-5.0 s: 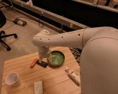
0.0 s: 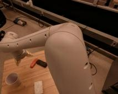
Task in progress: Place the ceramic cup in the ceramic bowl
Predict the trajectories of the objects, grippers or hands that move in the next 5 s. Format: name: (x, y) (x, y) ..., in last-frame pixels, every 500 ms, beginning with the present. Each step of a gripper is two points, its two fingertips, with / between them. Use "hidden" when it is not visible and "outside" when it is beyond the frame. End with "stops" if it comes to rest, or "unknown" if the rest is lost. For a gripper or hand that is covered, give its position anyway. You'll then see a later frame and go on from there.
white cup: (13, 80) (13, 80) (13, 80) (13, 80) (14, 79) (14, 78) (14, 78) (15, 77) (15, 77) (16, 76) (16, 76)
robot's right gripper: (19, 66)/(32, 57) (9, 74)/(23, 62) (4, 80)/(19, 68) (7, 80)/(18, 71) (8, 80)/(19, 70) (10, 81)/(20, 71) (14, 79)/(24, 70) (14, 80)/(25, 69) (15, 78)/(20, 73) (16, 76)/(17, 75) (16, 76)/(23, 68)

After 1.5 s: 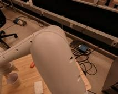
white cup: (13, 80) (14, 79) (14, 78) (14, 78) (15, 77) (15, 77) (16, 76) (16, 76) (17, 73) (18, 70) (19, 69)
robot's right gripper: (7, 80)/(18, 71) (8, 80)/(19, 70) (10, 81)/(20, 71) (14, 79)/(24, 70) (14, 80)/(25, 69) (15, 78)/(20, 73) (16, 76)/(17, 75) (16, 76)/(23, 68) (17, 73)/(23, 66) (19, 69)/(23, 65) (20, 66)/(21, 65)

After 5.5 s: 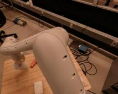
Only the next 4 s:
white cup: (21, 65) (23, 62) (31, 63) (37, 60) (44, 57) (48, 54) (52, 54) (54, 56) (56, 58)
robot's right gripper: (22, 63)/(23, 62) (24, 59)/(25, 59) (32, 59)/(33, 59) (37, 57)/(38, 57) (46, 54)/(46, 54) (50, 51)/(51, 50) (53, 52)/(55, 50) (48, 59)/(57, 53) (49, 60)/(57, 54)

